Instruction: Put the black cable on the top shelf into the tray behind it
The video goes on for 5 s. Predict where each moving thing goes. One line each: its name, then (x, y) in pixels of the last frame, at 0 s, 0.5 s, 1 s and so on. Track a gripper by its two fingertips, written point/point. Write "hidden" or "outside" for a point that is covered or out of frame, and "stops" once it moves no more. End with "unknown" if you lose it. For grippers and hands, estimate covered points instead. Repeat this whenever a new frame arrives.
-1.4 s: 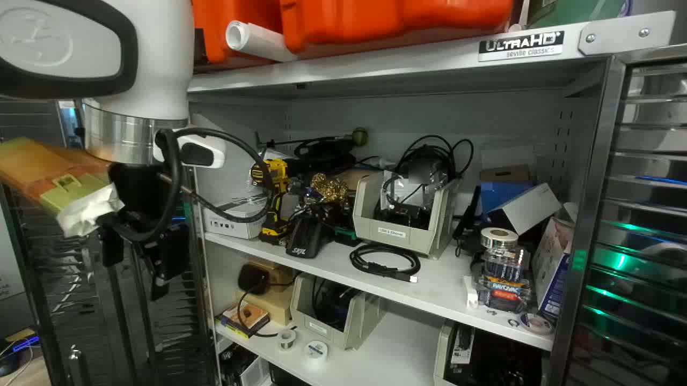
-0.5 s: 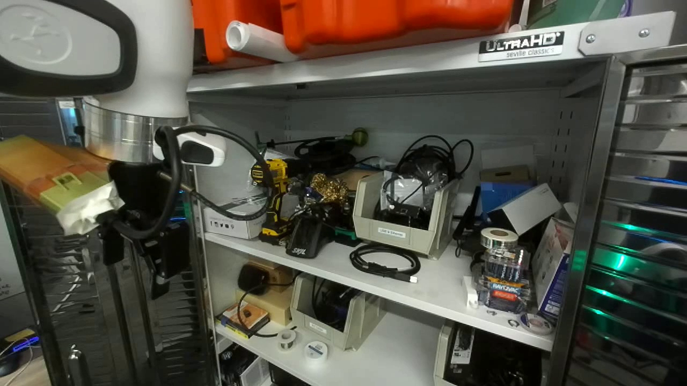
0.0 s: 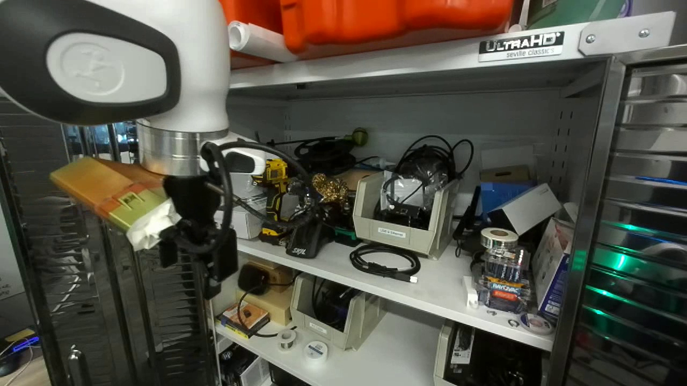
gripper: (212, 294)/(171, 266) (285, 320)/(247, 293) (349, 300)/(313, 276) (386, 286)/(355, 262) (407, 283)/(379, 257) (409, 272)/(384, 249) (399, 270)/(376, 250) (394, 281)/(372, 261) (392, 288)/(370, 268) (388, 283)/(374, 272) (389, 282)/(384, 278)

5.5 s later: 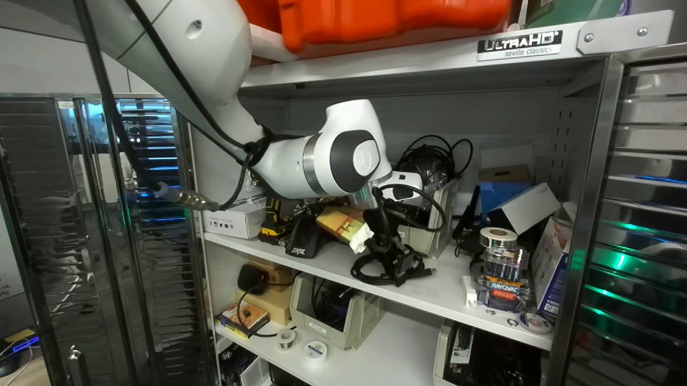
coiled black cable: (390, 266) (389, 242) (386, 211) (393, 194) (404, 182) (408, 183) (404, 191) (403, 200) stops
gripper: (401, 284)/(395, 280) (398, 267)/(391, 263) (401, 231)/(394, 227) (403, 204)/(396, 200) (414, 196)/(407, 193) (413, 187)/(407, 182) (409, 191)/(404, 187) (421, 197)/(402, 184) (414, 185)/(387, 168) (400, 194)/(371, 178) (366, 221)/(335, 204)

